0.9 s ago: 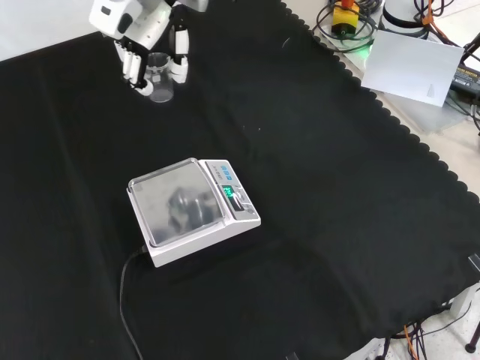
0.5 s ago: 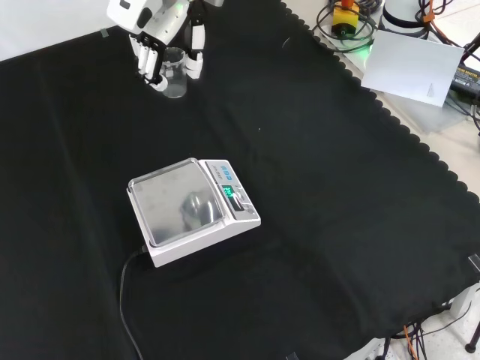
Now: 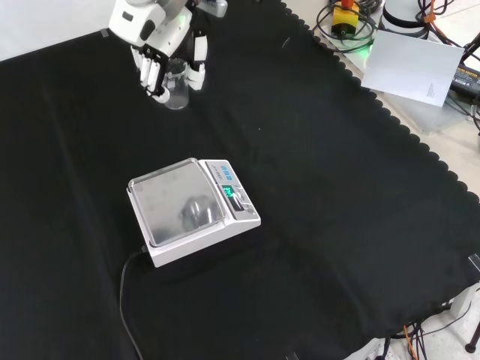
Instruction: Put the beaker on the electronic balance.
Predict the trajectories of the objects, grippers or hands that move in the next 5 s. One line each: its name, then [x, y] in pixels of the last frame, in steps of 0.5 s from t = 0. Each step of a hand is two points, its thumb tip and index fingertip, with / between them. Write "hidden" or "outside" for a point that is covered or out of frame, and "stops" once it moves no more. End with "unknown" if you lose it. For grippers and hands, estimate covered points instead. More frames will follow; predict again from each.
clear glass beaker: [175, 84] [173, 117] [171, 137] [171, 153] [172, 163] [172, 168] [173, 168] [176, 170] [177, 174] [185, 179] [184, 183]
white five-fingered robot hand: [191, 81]/[166, 97] [187, 112]/[163, 130] [185, 133]/[161, 151] [186, 149]/[162, 168] [187, 158]/[163, 178] [187, 163]/[163, 183] [188, 162]/[164, 183] [191, 164]/[167, 184] [192, 168]/[168, 189] [199, 174]/[176, 194] [201, 177]/[175, 200]

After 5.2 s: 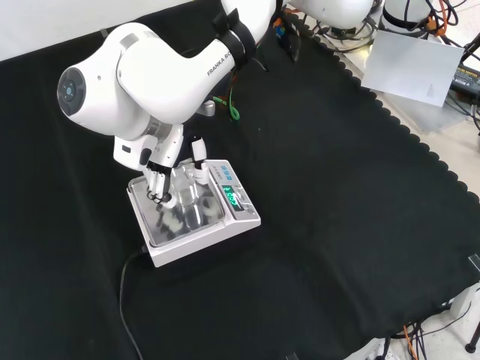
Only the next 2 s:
white five-fingered robot hand: [200, 178]/[173, 202] [212, 178]/[156, 213] [221, 119]/[166, 142] [230, 61]/[177, 72] [239, 2]/[187, 1]

